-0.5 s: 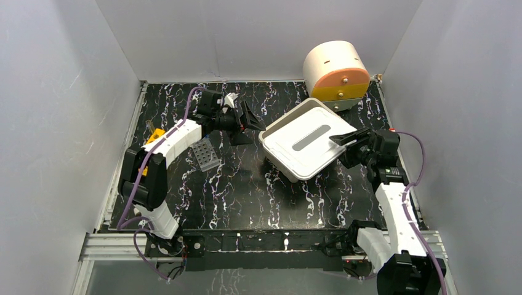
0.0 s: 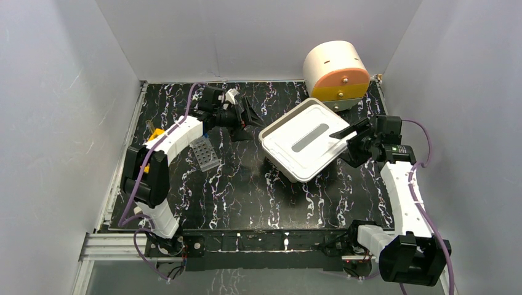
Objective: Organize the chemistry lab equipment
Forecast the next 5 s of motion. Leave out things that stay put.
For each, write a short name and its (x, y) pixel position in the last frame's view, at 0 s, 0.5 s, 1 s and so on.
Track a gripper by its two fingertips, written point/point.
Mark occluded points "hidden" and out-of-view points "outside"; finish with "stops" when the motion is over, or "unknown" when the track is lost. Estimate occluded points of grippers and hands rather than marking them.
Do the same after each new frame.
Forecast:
robot's left gripper: (253, 137)/(266, 125) (253, 137)/(266, 126) (253, 139)/(266, 128) (248, 140)/(263, 132) (253, 144)/(262, 137) (259, 145)/(262, 142) (261, 141)/(263, 138) (258, 138)/(262, 135) (254, 140)/(261, 135) (250, 140)/(261, 133) (224, 120)/(246, 113)
robot's right gripper: (332, 136)/(340, 154) (331, 141)/(338, 155) (333, 141)/(335, 147) (334, 139)/(340, 150) (334, 140)/(340, 150) (334, 142)/(338, 148) (334, 140)/(337, 146) (332, 139)/(336, 145) (330, 140)/(335, 148) (330, 138)/(339, 147) (344, 109)/(363, 119)

